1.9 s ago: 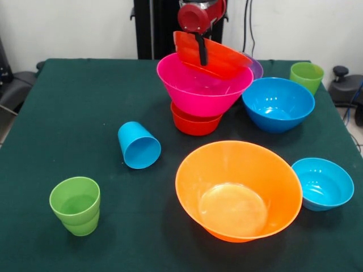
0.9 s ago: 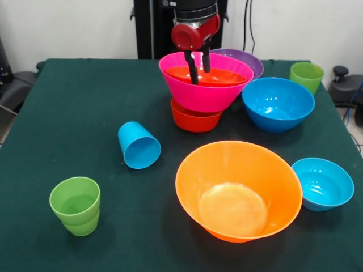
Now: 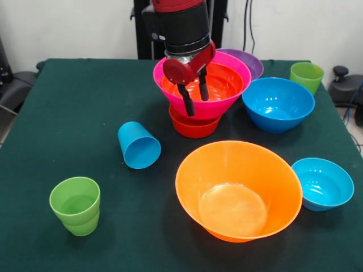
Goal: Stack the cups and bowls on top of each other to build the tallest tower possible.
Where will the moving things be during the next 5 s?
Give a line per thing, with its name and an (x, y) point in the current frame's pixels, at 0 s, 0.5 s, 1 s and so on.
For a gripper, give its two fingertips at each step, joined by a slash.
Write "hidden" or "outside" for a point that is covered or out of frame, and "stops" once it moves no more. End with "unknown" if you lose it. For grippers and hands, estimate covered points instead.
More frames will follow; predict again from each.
gripper: (205, 101)/(195, 112) (214, 82)/(205, 97) (216, 40)/(206, 58) (154, 31)/(135, 46) (75, 57)/(46, 74) (76, 92)/(51, 112) (88, 89)/(65, 109) (64, 78)/(37, 97) (63, 40)/(35, 58) outside/(27, 13) outside

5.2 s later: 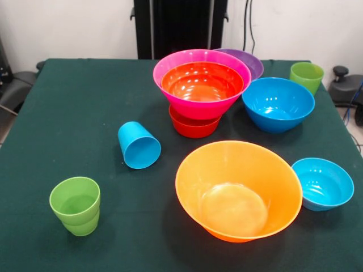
gripper: outside outside outside outside outside outside outside (301, 14)/(279, 20) (272, 42)/(250, 48) (267, 53)/(246, 59) (278, 53)/(259, 58)

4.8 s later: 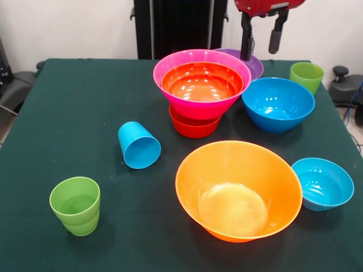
gripper: (271, 54)/(251, 59) (290, 52)/(272, 57) (293, 54)/(276, 58) (296, 50)/(279, 53) (312, 49)/(296, 51) (295, 67)/(277, 69) (282, 79)/(265, 81) (300, 77)/(284, 81) (312, 75)/(299, 79) (310, 75)/(297, 79) (309, 85)/(297, 88)

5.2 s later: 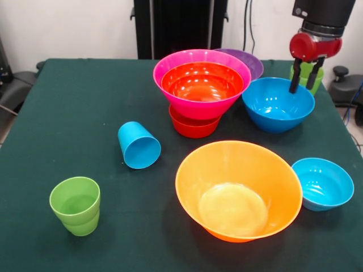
gripper: (309, 89)/(297, 92) (301, 94)/(289, 96) (300, 93)/(288, 95) (301, 92)/(290, 94) (310, 91)/(300, 93) (321, 90)/(311, 92) (312, 95)/(302, 96) (295, 105)/(285, 107) (292, 106)/(283, 107) (312, 104)/(300, 106) (335, 92)/(317, 96)

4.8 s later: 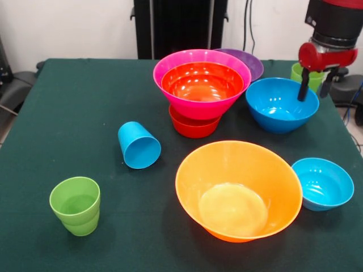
gripper: (323, 97)/(307, 99) (349, 87)/(330, 91) (354, 88)/(337, 92) (350, 94)/(330, 92) (326, 105)/(305, 100) (315, 114)/(294, 108) (313, 114)/(292, 108) (309, 114)/(289, 109) (315, 122)/(295, 119) (318, 124)/(296, 123) (337, 114)/(317, 114)

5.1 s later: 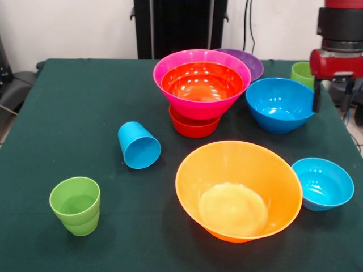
medium blue bowl: (282, 105) (282, 105) (280, 104) (276, 102) stops
gripper: (344, 111)/(324, 112) (346, 115)/(328, 115) (311, 121)/(296, 117) (294, 126)/(280, 121) (289, 132)/(273, 128) (296, 128)/(280, 124) (333, 129)/(312, 128) (330, 127)/(307, 126) (318, 94)/(299, 93) (319, 72)/(301, 72) (340, 100)/(321, 102)

